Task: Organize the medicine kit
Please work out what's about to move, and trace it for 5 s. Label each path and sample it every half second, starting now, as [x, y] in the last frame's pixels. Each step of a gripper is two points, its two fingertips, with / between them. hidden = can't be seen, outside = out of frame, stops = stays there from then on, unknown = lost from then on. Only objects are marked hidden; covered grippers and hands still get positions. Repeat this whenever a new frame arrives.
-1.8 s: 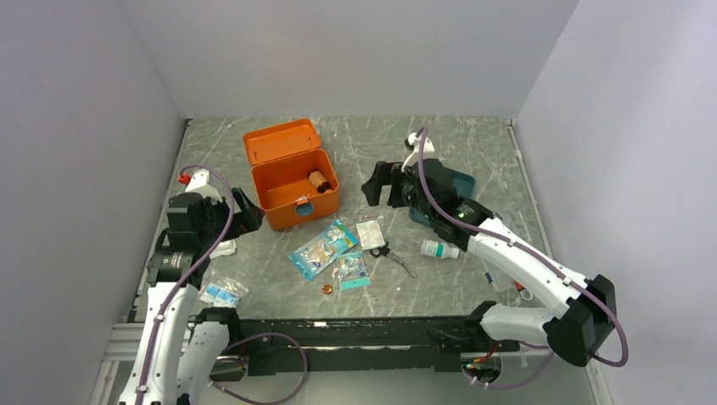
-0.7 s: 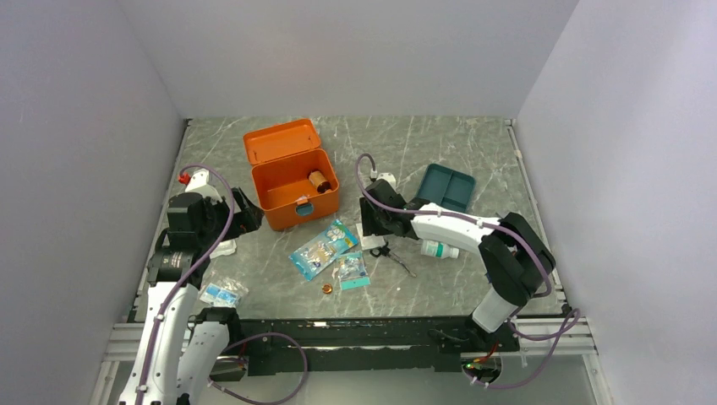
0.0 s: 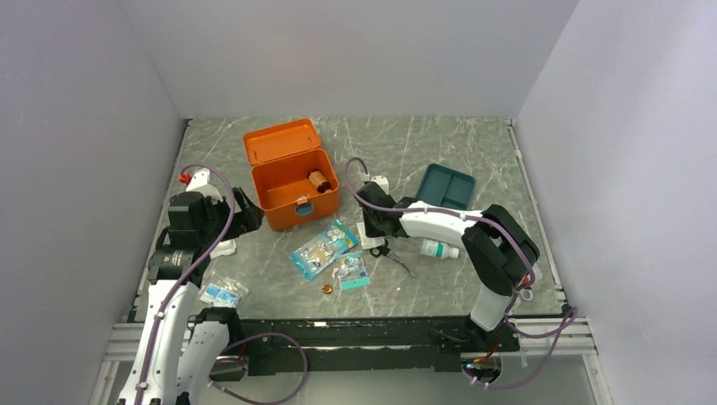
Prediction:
small white gauze packet: [370, 234] [374, 223] [369, 199] [334, 170] [306, 170] [294, 180] [285, 189] [286, 196] stops
robot's left gripper: [232, 220]/[262, 211] [232, 220]/[262, 211] [232, 220]/[262, 211] [232, 220]/[262, 211] [232, 220]/[262, 211] [232, 220]/[262, 211] [232, 220]/[262, 211] [232, 220]/[262, 211] [235, 221]/[264, 213] [249, 228]/[278, 222] [255, 236]/[285, 233]
robot's right gripper: [371, 231]/[373, 230] [377, 223]/[377, 223] [375, 194]/[375, 194] [340, 164]/[340, 164] [307, 165]/[307, 165] [292, 174]/[292, 174] [288, 190]/[288, 190] [280, 189]/[295, 187] [294, 154]/[318, 149] [338, 199]/[364, 193] [354, 243]/[377, 239]

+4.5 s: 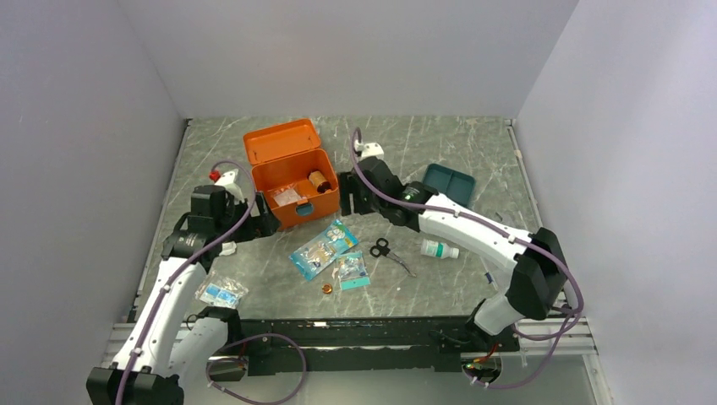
large blue cotton swab bag: [324, 248] [324, 248] [324, 248] [324, 248] [324, 248] [324, 248] [323, 249] [322, 249] [322, 247] [321, 249] [318, 221]
clear bag with teal header: [352, 271] [352, 271] [352, 271] [353, 269] [359, 269] [368, 260] [374, 249] [382, 242] [384, 242] [386, 238] [387, 226]
robot's left gripper: [250, 228]/[279, 223] [255, 237]/[285, 234] [254, 236]/[284, 233] [253, 236]/[284, 234] [265, 243]/[294, 242] [284, 257]/[313, 262] [298, 246]/[327, 254] [302, 245]/[324, 252] [315, 248]/[317, 248] [314, 256]/[314, 256] [310, 223]/[310, 223]
robot's right gripper: [341, 203]/[366, 198] [353, 244]/[376, 241] [349, 256]/[368, 253] [353, 260]/[362, 259] [360, 260]/[360, 260] [371, 250]/[372, 250] [377, 237]/[377, 237] [387, 231]/[387, 230] [388, 232]/[388, 232] [391, 230]/[391, 230] [394, 212]/[394, 212]

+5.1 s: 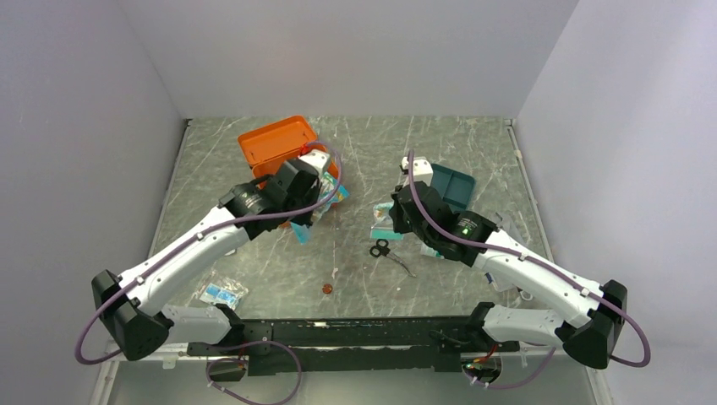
large blue cotton swab bag: [317, 209] [295, 177] [299, 173] [301, 184] stops
clear bag with teal header: [388, 222] [383, 225] [385, 229] [385, 232] [378, 205] [344, 170] [313, 164] [304, 183] stops
robot's left gripper: [308, 210]/[308, 210] [282, 175]/[282, 175] [290, 172]/[290, 172] [294, 184]/[297, 186] [286, 174]/[302, 186] [240, 167]/[277, 177] [220, 212]/[258, 211] [213, 238]/[249, 227] [212, 253]/[246, 238] [206, 273]/[234, 251] [217, 297]/[240, 271]
robot's right gripper: [393, 211]/[393, 211] [389, 214]/[389, 214] [390, 219]/[390, 219] [389, 220]/[390, 220] [382, 194]/[383, 194] [347, 160]/[348, 160] [313, 156]/[313, 156] [301, 178]/[302, 178] [294, 177]/[310, 169] [303, 152]/[323, 140] [307, 162]/[328, 150]

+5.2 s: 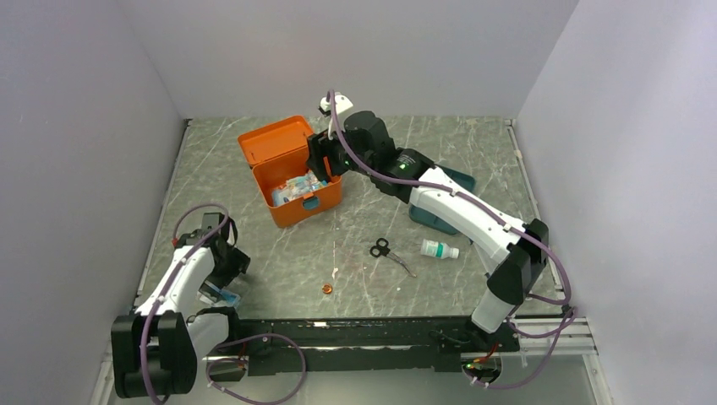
clear bag of blue wipes: [222, 294] [226, 284] [231, 274] [229, 235] [256, 196] [278, 173] [283, 181] [286, 187] stops
robot's left gripper: [221, 298]/[241, 273] [230, 288]/[233, 285] [233, 266]/[233, 266] [232, 220]/[232, 220] [261, 168]/[261, 168] [284, 170]/[284, 170] [289, 178]/[289, 178] [283, 186]/[296, 181] [253, 164]/[279, 158] [203, 210]/[234, 198] [199, 236]/[227, 222]
robot's right gripper: [307, 163]/[328, 151] [312, 173]/[333, 161] [324, 181]/[345, 169] [333, 195]/[353, 185] [343, 204]/[363, 194] [349, 209]/[369, 199] [350, 211]/[370, 201] [352, 212]/[372, 203] [352, 213]/[373, 203] [354, 220]/[374, 210] [352, 224]/[372, 214]

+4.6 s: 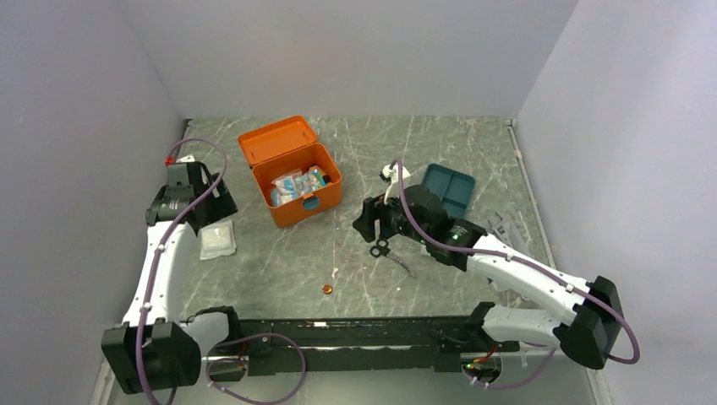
large white gauze packet: [217, 239] [217, 239] [217, 239] [217, 239] [217, 238] [215, 224] [242, 181] [272, 152] [302, 164] [313, 174] [311, 183]
robot's left gripper: [198, 223]/[229, 209] [198, 240]/[226, 226] [203, 241]/[224, 229] [213, 241]/[222, 236] [219, 238]/[219, 238] [216, 221]/[216, 221] [233, 174]/[233, 174] [273, 147]/[273, 147] [311, 161]/[311, 161] [314, 172]/[314, 172] [313, 188]/[313, 188]
robot's right gripper: [354, 223]/[373, 213] [353, 224]/[372, 215] [353, 225]/[372, 215] [355, 225]/[374, 215] [358, 223]/[377, 214] [359, 225]/[378, 216] [364, 227]/[384, 219] [369, 230]/[389, 222] [375, 235]/[395, 227] [378, 239]/[399, 231] [380, 242]/[400, 235]

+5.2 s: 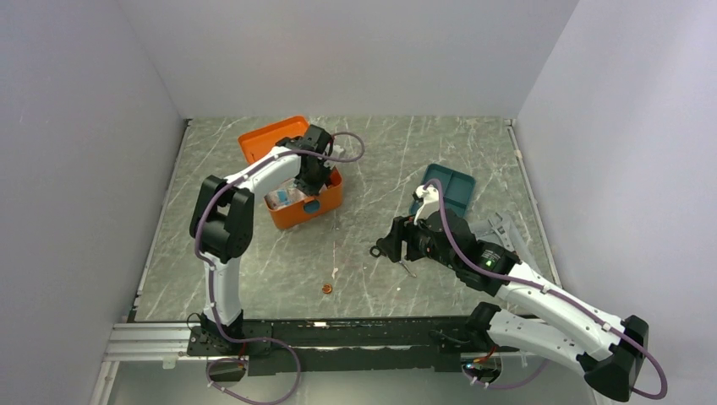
orange medicine box: [291, 172] [298, 186] [302, 197] stops
large blue cotton swab bag: [300, 190] [304, 204] [310, 215] stops
clear bag of blue wipes: [282, 196] [286, 210] [294, 224] stops
large white gauze packet: [313, 187] [317, 202] [322, 212] stops
robot's left gripper: [314, 198]/[314, 198] [322, 214]/[322, 214] [328, 219]/[333, 222] [320, 203]/[336, 211] [301, 167]/[333, 182] [283, 198]/[314, 214] [283, 210]/[312, 228] [291, 220]/[317, 239] stops
robot's right gripper: [380, 243]/[401, 236] [381, 242]/[402, 236] [383, 243]/[404, 236] [389, 243]/[415, 237] [413, 237]/[445, 245] [423, 228]/[447, 252] [422, 229]/[437, 258] [428, 235]/[436, 265] [431, 235]/[437, 261] [434, 245]/[436, 260] [430, 248]/[433, 259]

